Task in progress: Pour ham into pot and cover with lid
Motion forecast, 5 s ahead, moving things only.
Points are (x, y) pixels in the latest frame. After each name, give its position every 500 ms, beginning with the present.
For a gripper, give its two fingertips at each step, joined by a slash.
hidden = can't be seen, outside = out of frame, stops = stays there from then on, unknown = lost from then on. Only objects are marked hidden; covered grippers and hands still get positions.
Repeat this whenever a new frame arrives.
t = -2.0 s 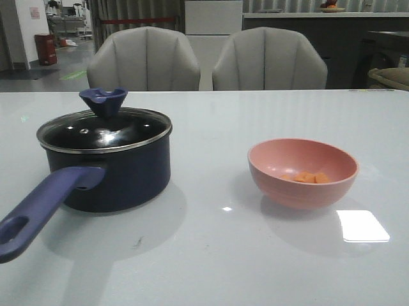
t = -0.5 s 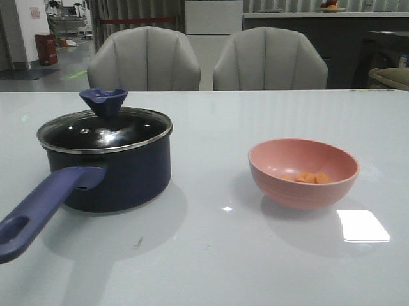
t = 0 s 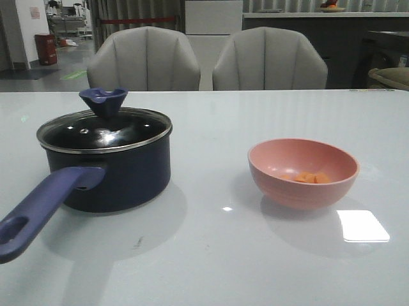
glass lid with blue knob: (104, 126) (104, 126) (104, 126) (104, 126) (104, 126) (104, 126) (100, 107) (54, 78) (2, 131) (4, 151) (6, 172)
left gripper: outside outside outside (34, 52)/(99, 50) (68, 84)/(132, 88) (79, 103)/(135, 104) (75, 86)/(129, 87) (38, 43)/(95, 45) outside outside outside

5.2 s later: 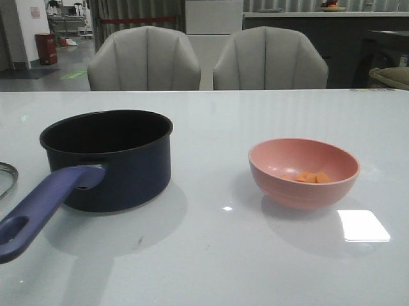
pink bowl: (303, 173) (303, 173) (303, 173) (303, 173) (303, 173) (303, 173) (303, 173) (304, 172) (296, 161) (255, 110) (197, 67)
right gripper: outside outside outside outside outside outside outside outside (322, 163)/(344, 161) (284, 107)/(305, 104) (230, 61)/(248, 57)

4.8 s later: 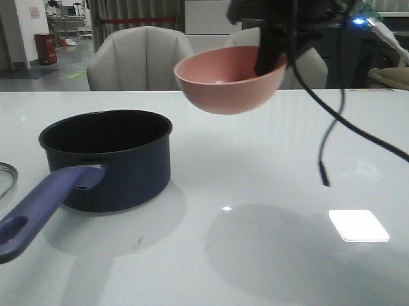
pink bowl: (230, 79) (146, 50) (83, 55) (94, 51) (102, 76) (96, 99) (97, 53) (194, 88) (290, 123) (323, 161) (320, 177)
orange ham slices: hidden (147, 66) (84, 84) (96, 85) (115, 119) (104, 151) hidden hidden hidden hidden hidden
right gripper: (261, 73)/(281, 69) (182, 43)/(198, 38) (85, 31)/(115, 46) (106, 48)/(123, 40) (123, 105)/(141, 104) (118, 130)/(136, 126) (106, 59)/(127, 49) (211, 92)/(234, 84) (316, 124)/(341, 118) (350, 163)/(374, 160) (345, 128)/(383, 127)

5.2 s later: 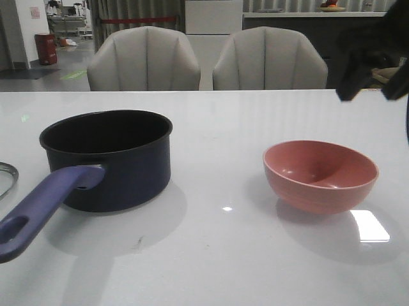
glass lid with blue knob: (6, 180) (6, 180) (6, 180) (6, 180) (6, 180) (6, 180) (6, 180) (6, 180) (6, 180) (4, 179) (5, 163)
right gripper: (344, 98)/(390, 98) (365, 6)/(405, 3) outside outside outside outside outside outside outside outside outside

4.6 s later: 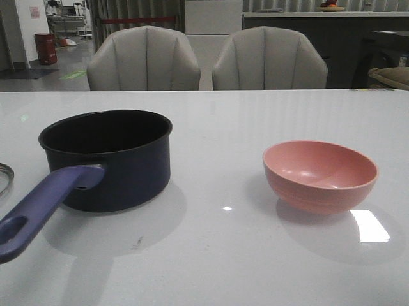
glass lid with blue knob: (4, 179) (5, 159) (10, 79) (60, 98) (99, 113) (100, 114) (101, 123) (102, 125) stops
left gripper: outside outside (0, 65)/(28, 65) (42, 84)/(81, 84) (75, 98)/(122, 99) (77, 99)/(124, 100) (79, 99)/(128, 100) (79, 63)/(132, 64) outside outside outside

